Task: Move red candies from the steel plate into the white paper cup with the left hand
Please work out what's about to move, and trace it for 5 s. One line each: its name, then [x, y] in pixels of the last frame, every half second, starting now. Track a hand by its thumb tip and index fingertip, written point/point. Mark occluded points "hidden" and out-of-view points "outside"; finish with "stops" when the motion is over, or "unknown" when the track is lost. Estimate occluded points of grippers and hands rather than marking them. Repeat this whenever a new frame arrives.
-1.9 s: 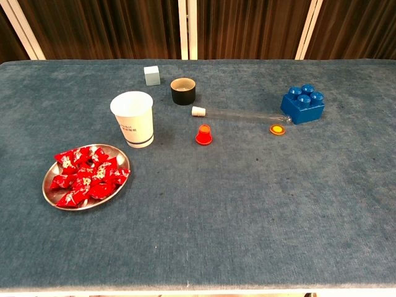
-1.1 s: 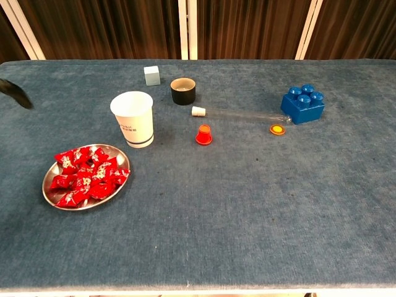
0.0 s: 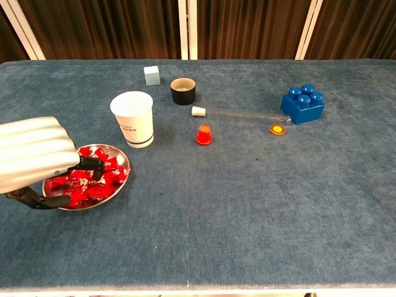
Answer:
red wrapped candy: [81, 181] [81, 153] [95, 108] [118, 85] [124, 99] hidden hidden hidden hidden hidden hidden
red wrapped candy: [59, 181] [59, 179] [59, 178] [59, 178] [59, 178] [59, 178] [59, 178] [59, 177] [62, 164] [89, 113] [116, 84]
red wrapped candy: [75, 197] [68, 196] [64, 195] stops
white and black robot hand: [69, 200]/[97, 179] [77, 166]/[92, 151] [96, 115]/[102, 105] [116, 85]/[123, 77] [91, 100]/[105, 79] [34, 138]/[52, 106] [46, 185]/[63, 160] [55, 187]/[66, 167] [61, 172]/[69, 158] [89, 119]/[95, 107] [118, 90]/[121, 77]

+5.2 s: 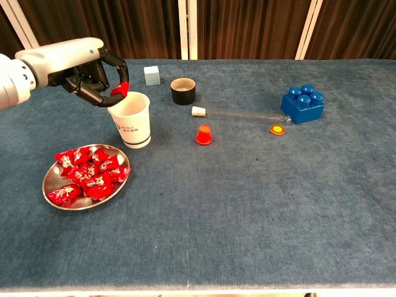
red wrapped candy: [66, 161] [66, 161] [66, 161] [66, 161] [65, 161] [70, 141] [87, 92] [118, 80] hidden hidden hidden
white and black robot hand: [123, 96]/[125, 84] [106, 84]/[114, 55] [46, 138]/[62, 113] [53, 167]/[72, 146] [62, 171]/[78, 155] [71, 150]/[79, 138] [87, 98]/[92, 85] [120, 84]/[123, 74] [116, 90]/[124, 71] [89, 113]/[104, 88] [71, 155]/[85, 137]

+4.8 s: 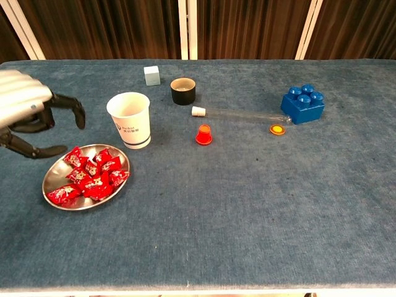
red wrapped candy: [75, 158] [75, 158] [74, 160] [88, 117] [119, 80] [123, 108] [122, 114] stops
red wrapped candy: [64, 195] [64, 195] [64, 195] [64, 195] [64, 195] [64, 195] [64, 195] [64, 194] [65, 194] [57, 189] [50, 184]
red wrapped candy: [79, 175] [79, 176] [79, 176] [79, 175] [79, 174] [79, 174] [79, 174] [79, 175] [76, 175] [67, 172] [57, 168]
white and black robot hand: [67, 148]/[82, 128] [78, 166]/[91, 150] [76, 167]/[84, 154] [89, 125]/[93, 111] [120, 87]/[122, 73] [116, 99]/[123, 80] [62, 118]/[73, 92] [62, 173]/[73, 146] [72, 200]/[81, 172] [66, 196]/[73, 172] [62, 192]/[63, 174]

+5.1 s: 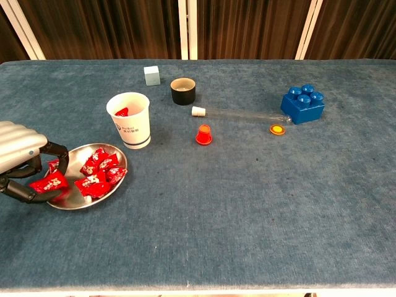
red wrapped candy: [49, 183] [43, 179] [48, 150] [95, 77] [122, 83] [137, 112] stops
red wrapped candy: [55, 167] [58, 170] [59, 173] [59, 173] [59, 173] [59, 173] [59, 173] [59, 173] [59, 171] [58, 174] [69, 135]
white and black robot hand: [61, 191]/[61, 174] [61, 178]/[56, 173] [67, 149]/[62, 145] [113, 76]/[107, 73] [135, 80]/[130, 73] [138, 98]/[139, 72] [102, 75]/[102, 43] [53, 154]/[58, 128] [60, 181]/[67, 159] [63, 180]/[63, 165] [72, 140]/[72, 127]

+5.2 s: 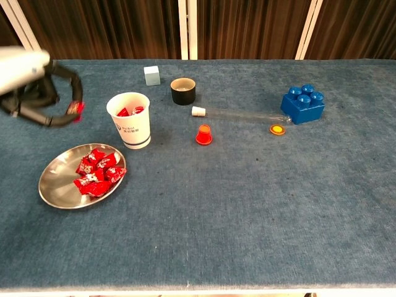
red wrapped candy: [75, 111] [118, 87] [117, 106] stops
red wrapped candy: [85, 166] [85, 166] [85, 166] [85, 166] [85, 166] [85, 144] [89, 117] [119, 87] [130, 103] stops
white and black robot hand: [77, 116]/[77, 103] [121, 88]/[118, 80] [100, 99]/[110, 69] [81, 138]/[90, 116] [85, 170]/[97, 152] [88, 152]/[94, 138] [95, 123]/[93, 111] [126, 91]/[124, 79] [123, 98]/[132, 66] [84, 112]/[92, 80] [81, 151]/[89, 130]

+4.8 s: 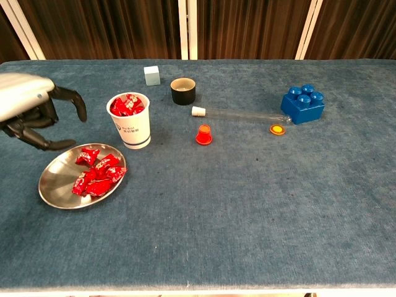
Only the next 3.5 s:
red wrapped candy: [88, 156] [88, 156] [84, 158] [80, 137] [104, 98] [123, 98] [127, 109] [127, 109]
white and black robot hand: [75, 142]/[84, 121] [88, 164]/[98, 144] [88, 165]/[92, 150] [85, 143]/[87, 130] [111, 102]/[110, 90] [129, 102]/[128, 90] [78, 93]/[92, 48] outside

